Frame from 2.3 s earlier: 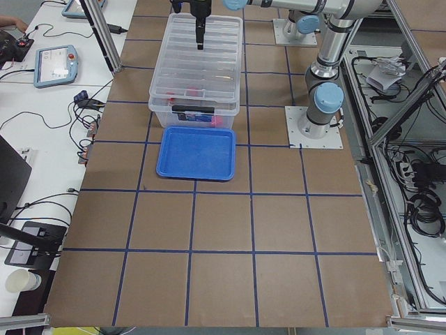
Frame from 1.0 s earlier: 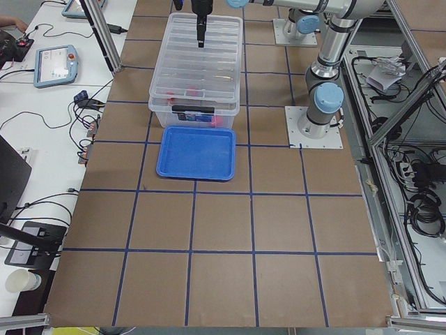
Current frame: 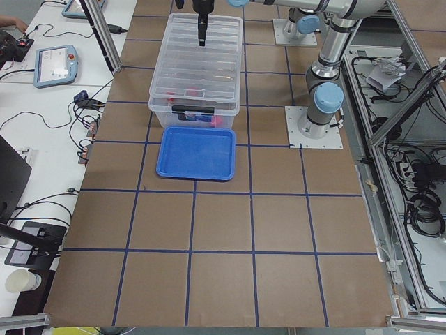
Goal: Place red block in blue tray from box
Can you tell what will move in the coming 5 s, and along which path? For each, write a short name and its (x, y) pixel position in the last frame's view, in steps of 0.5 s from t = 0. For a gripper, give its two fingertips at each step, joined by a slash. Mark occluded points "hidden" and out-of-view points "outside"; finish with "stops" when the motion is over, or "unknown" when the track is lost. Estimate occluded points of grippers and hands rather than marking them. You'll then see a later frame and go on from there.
clear plastic box lid: (200, 56) (200, 56) (200, 53) (201, 47) (201, 40) (202, 34) (203, 28) stops
robot's left gripper: (202, 46)/(204, 33) (203, 47)/(204, 33) (203, 46)/(204, 33) (202, 47)/(203, 33) (203, 47)/(205, 33) (203, 47)/(205, 33) (204, 48)/(206, 35) (205, 59)/(206, 45) (197, 80)/(199, 67) (196, 95)/(198, 81) (202, 105)/(201, 91)
robot's right gripper: (206, 5)/outside (205, 20)/(207, 10) (205, 21)/(207, 12) (205, 14)/(207, 2) (204, 4)/outside outside outside outside outside outside outside

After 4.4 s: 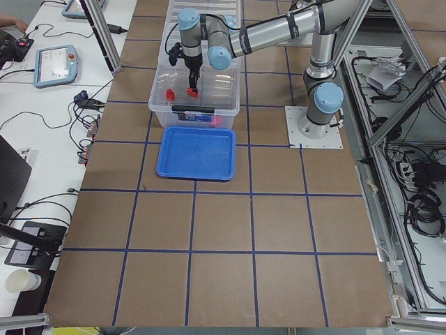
red block: hidden hidden hidden hidden hidden (199, 103) (197, 81) (197, 83) (196, 117) (194, 145) (195, 149)
robot's left gripper: (195, 92)/(198, 78) (201, 104)/(200, 90) (203, 110)/(203, 96) (199, 116)/(200, 102) (198, 116)/(199, 109) (198, 108)/(198, 102) (197, 81)/(197, 75) (196, 90)/(198, 85) (194, 130)/(196, 123) (193, 151)/(195, 145) (194, 138)/(199, 124)

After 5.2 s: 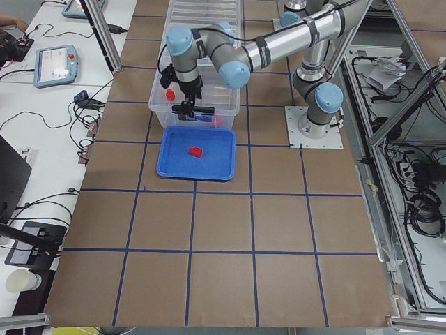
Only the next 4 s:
clear plastic box lid: (203, 28) (202, 30) (202, 32) (202, 34) (201, 42) (200, 53) stops
robot's left gripper: (193, 115)/(199, 98) (208, 54)/(210, 39) (210, 50)/(210, 36) (201, 54)/(201, 40) (199, 54)/(199, 40) (205, 57)/(205, 43) stops
robot's right gripper: outside outside outside (211, 0)/outside (210, 7)/outside (208, 15)/(207, 6) (208, 16)/(206, 7) outside outside

